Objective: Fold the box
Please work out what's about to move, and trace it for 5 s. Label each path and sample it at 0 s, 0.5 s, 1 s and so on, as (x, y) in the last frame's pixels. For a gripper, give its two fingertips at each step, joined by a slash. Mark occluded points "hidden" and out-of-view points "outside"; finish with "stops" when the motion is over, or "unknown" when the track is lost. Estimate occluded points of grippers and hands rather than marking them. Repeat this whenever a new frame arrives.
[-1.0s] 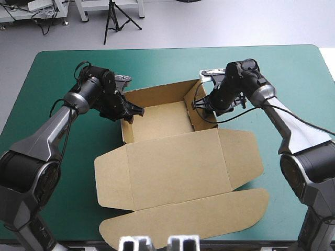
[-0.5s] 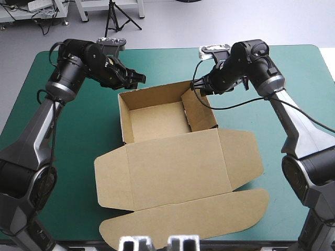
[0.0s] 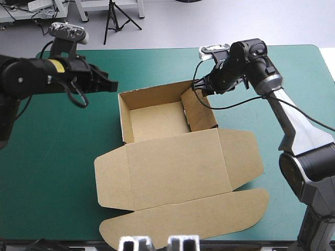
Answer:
brown cardboard box: (178, 165) (179, 164) (199, 151) (247, 148) (283, 156) stops
left gripper: (116, 87)/(107, 77) (94, 157)/(88, 135) (82, 187)/(76, 160) (76, 188)/(68, 161) (73, 184)/(62, 159) (71, 184)/(59, 159) (79, 205)/(67, 178) (84, 222)/(75, 192) (86, 227)/(78, 197) (87, 229)/(79, 197) (88, 230)/(81, 198)
right gripper: (203, 96)/(211, 94) (203, 103)/(209, 101) (224, 93)/(229, 91) (241, 82)/(246, 80) (331, 123)/(334, 120) (319, 96)/(331, 97) (261, 129)/(275, 123) (260, 190)/(274, 173) (264, 210)/(279, 189) (266, 213)/(282, 191) (267, 216)/(284, 192)

